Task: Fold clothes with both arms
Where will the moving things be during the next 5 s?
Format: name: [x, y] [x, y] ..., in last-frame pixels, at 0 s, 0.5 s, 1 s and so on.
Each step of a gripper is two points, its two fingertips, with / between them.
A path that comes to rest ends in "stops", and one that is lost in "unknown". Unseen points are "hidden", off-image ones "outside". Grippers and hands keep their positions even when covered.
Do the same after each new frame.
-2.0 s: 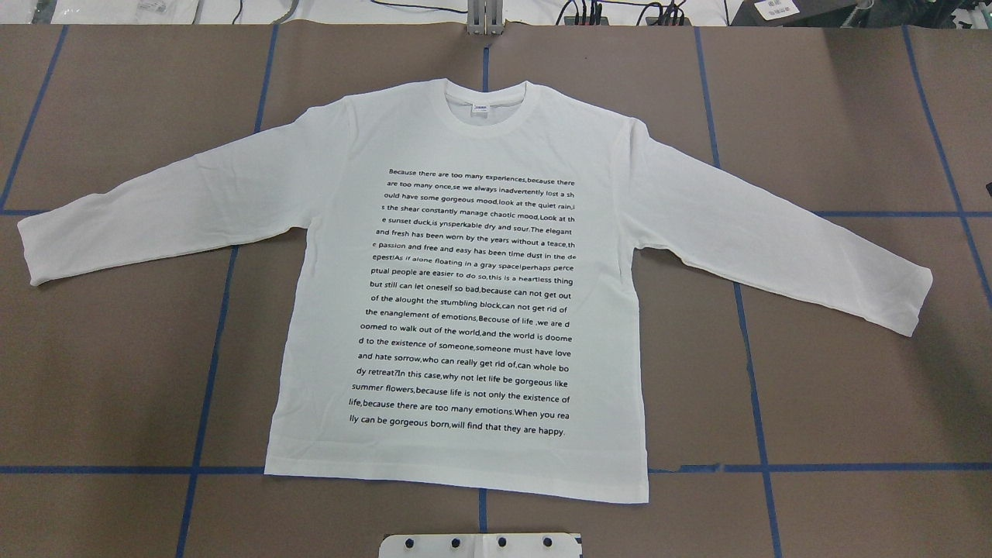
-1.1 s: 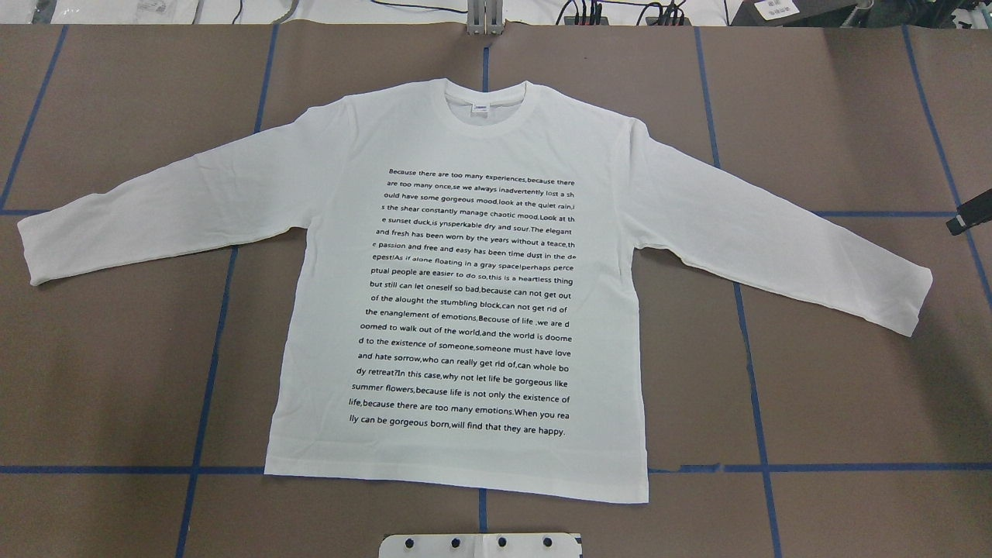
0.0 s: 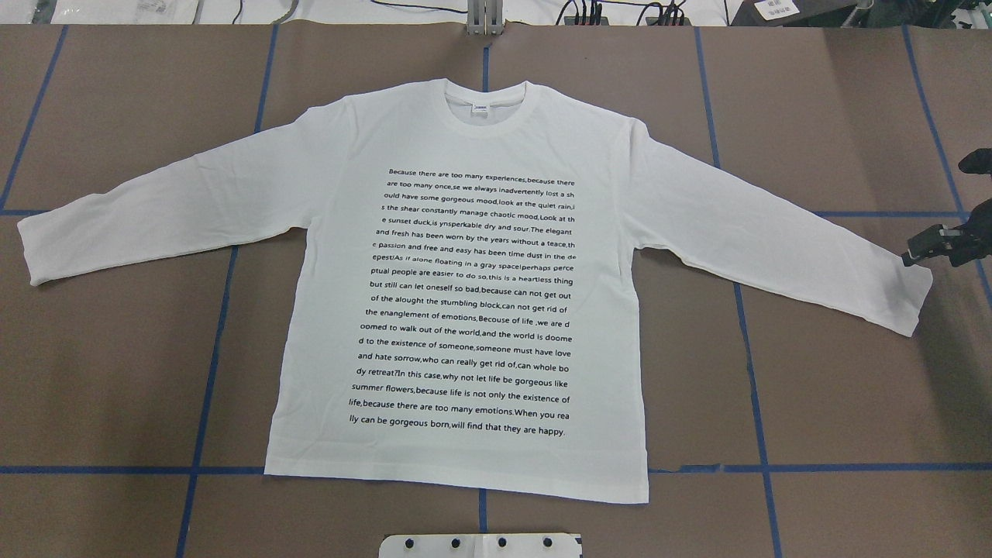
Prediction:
white long-sleeved printed shirt: [470, 279] [470, 279] [470, 279] [468, 278] [458, 278] [443, 280] [436, 282] stops
robot's right gripper: [905, 262]/[949, 261] [905, 265]/[936, 266] [919, 275]/[922, 275] [887, 256]/[888, 257] [759, 181]/[760, 181] [573, 96]/[574, 97] [408, 110]/[409, 111] [346, 139]/[347, 139] [329, 146]/[331, 146] [324, 143]/[326, 144] [308, 131]/[341, 148]

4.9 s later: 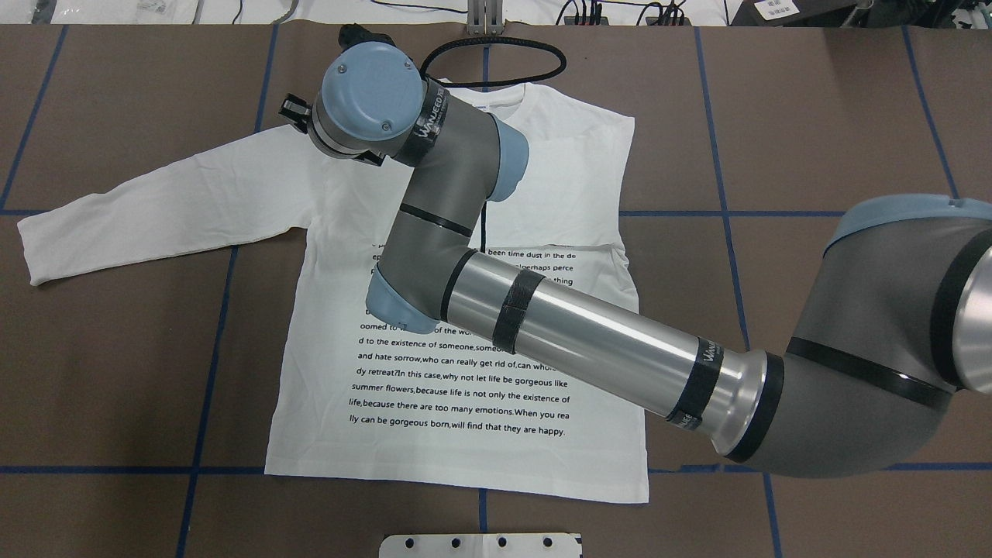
white long-sleeved printed shirt: [434, 284] [434, 284] [434, 284] [434, 284] [434, 284] [434, 284] [434, 284] [434, 284] [437, 284] [445, 286] [454, 288]
robot's left gripper: outside outside outside outside/[26, 222] [4, 234]/[39, 243] [3, 237]/[34, 245] [9, 234]/[39, 242] [23, 234]/[40, 238] [62, 210]/[62, 211] [162, 174]/[162, 174] [331, 184]/[331, 183]
robot's right gripper: [314, 135]/[336, 146] [310, 100]/[368, 137] [454, 86]/[504, 128] [528, 89]/[576, 132] [538, 94]/[585, 136] [536, 92]/[583, 135] [537, 92]/[584, 134] [540, 93]/[587, 136] [551, 97]/[598, 140] [625, 105]/[670, 143] [703, 123]/[749, 151]

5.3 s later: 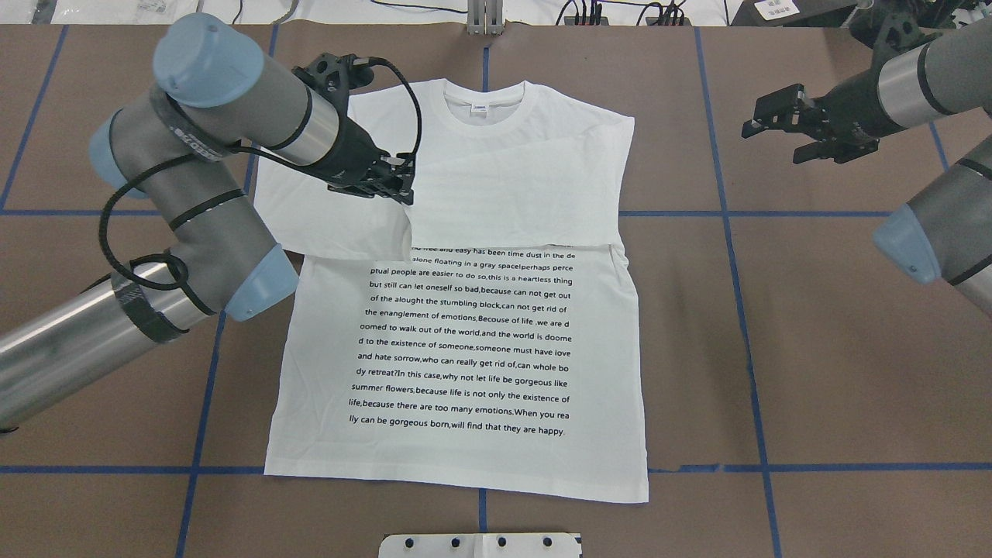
robot's left gripper: [407, 197]/[407, 197] [504, 188]/[505, 188] [576, 198]/[577, 198] [603, 208]/[604, 208] [600, 217]/[616, 215] [575, 218]/[632, 209] [486, 215]/[537, 207] [397, 212]/[446, 208] [366, 212]/[414, 208] [355, 216]/[403, 212] [344, 223]/[392, 219]
robot's right gripper: [742, 132]/[789, 155] [770, 136]/[817, 159] [780, 129]/[827, 154] [782, 128]/[829, 153] [781, 126]/[828, 151] [759, 137]/[806, 166] [682, 206]/[730, 238] [620, 327]/[678, 354] [597, 428]/[651, 457] [594, 471]/[646, 502] [603, 473]/[651, 502]

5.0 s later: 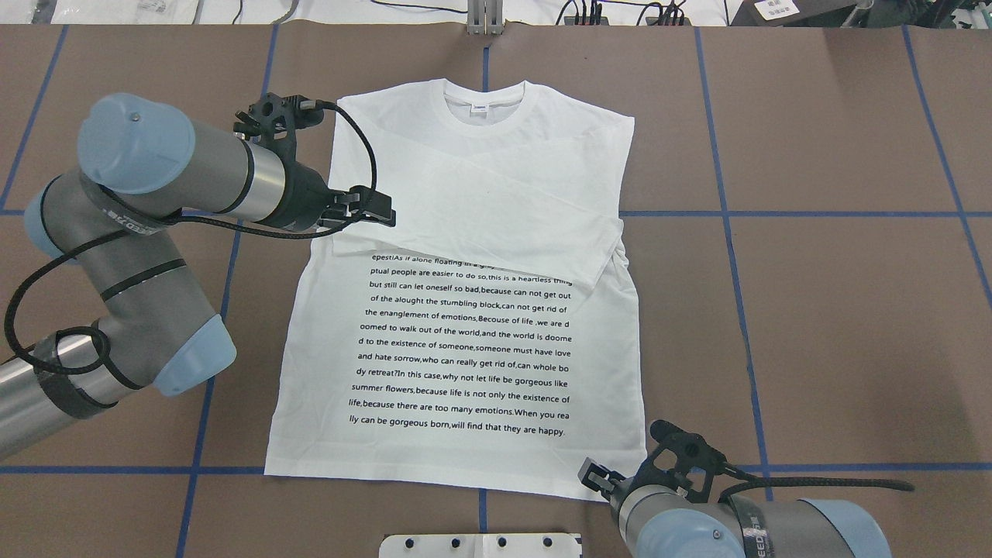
robot's left gripper: [344, 223]/[392, 220] [343, 223]/[392, 219] [343, 224]/[392, 220] [343, 223]/[392, 219] [344, 224]/[393, 220] [344, 224]/[393, 220] [343, 224]/[392, 220] [343, 223]/[392, 219] [342, 224]/[392, 220] [331, 255]/[382, 245] [296, 331]/[356, 319]
robot's right gripper: [604, 473]/[651, 502] [616, 477]/[645, 495] [627, 482]/[644, 493] [624, 485]/[659, 507] [624, 495]/[659, 517] [624, 498]/[654, 516] [633, 498]/[633, 498] [625, 496]/[625, 496] [628, 483]/[628, 483] [625, 482]/[625, 482] [624, 475]/[624, 475]

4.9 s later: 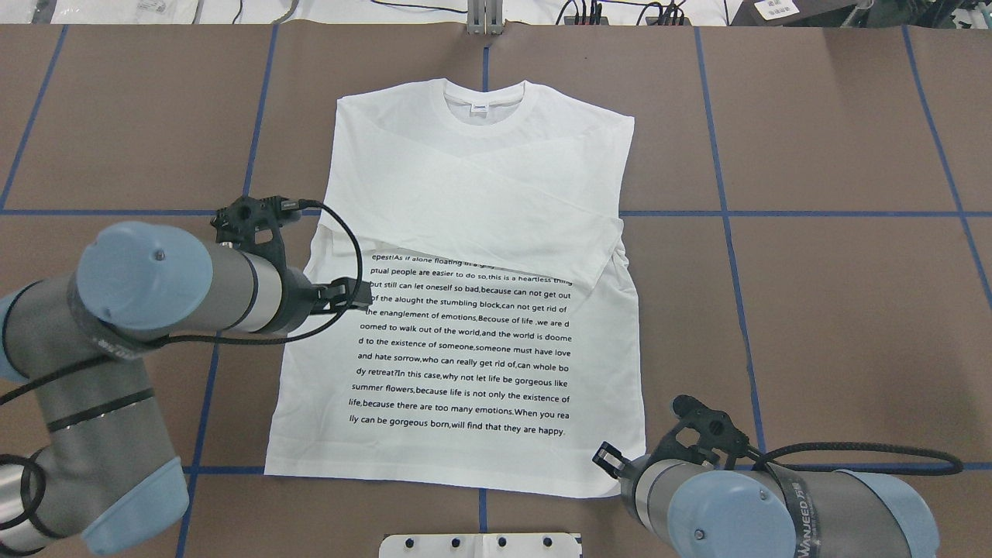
white long-sleeved printed shirt: [468, 298] [468, 298] [468, 298] [468, 298] [468, 298] [468, 298] [468, 305] [469, 317] [470, 330] [471, 324] [471, 306]
robot's left gripper: [307, 309]/[366, 298] [259, 401]/[320, 384] [258, 443]/[315, 424] [258, 459]/[312, 442] [254, 467]/[300, 453] [255, 473]/[293, 460] [277, 474]/[280, 473] [290, 497]/[291, 497] outside [302, 539]/[302, 539] [299, 433]/[300, 433]
robot's right gripper: [624, 476]/[624, 476] [622, 474]/[622, 474] [622, 473]/[622, 473] [622, 474]/[622, 474] [622, 474]/[622, 474] [622, 474]/[622, 474] [622, 474]/[622, 474] [630, 476]/[630, 476] [656, 507]/[656, 507] [665, 505]/[665, 505] [648, 444]/[648, 444]

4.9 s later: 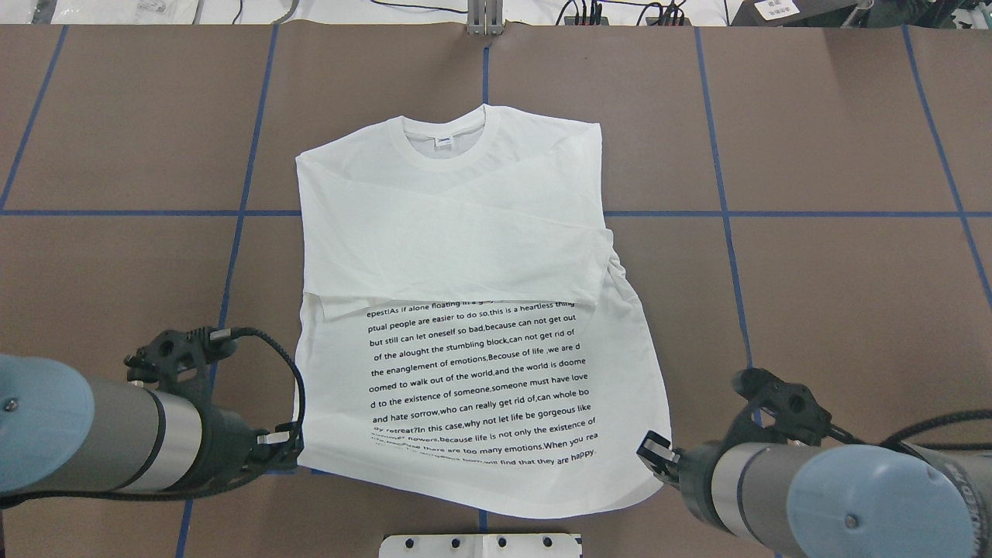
white long-sleeved printed shirt: [473, 316] [466, 273] [464, 242] [458, 228] [454, 221] [453, 215] [454, 208] stops
robot's left gripper: [294, 462]/[294, 462] [325, 325]/[325, 325] [306, 226]/[306, 226] [285, 181]/[285, 181] [275, 163]/[275, 163] [281, 159]/[281, 159] [280, 142]/[280, 142] [283, 133]/[284, 132] [276, 134]/[292, 130] [276, 132]/[294, 127] [267, 138]/[287, 132]
robot's right gripper: [662, 472]/[662, 472] [625, 322]/[625, 322] [615, 196]/[615, 196] [590, 123]/[590, 123] [579, 101]/[579, 101] [586, 99]/[586, 99] [613, 94]/[613, 94] [610, 97]/[610, 97] [600, 90]/[610, 95] [610, 109]/[642, 132] [613, 197]/[648, 227]

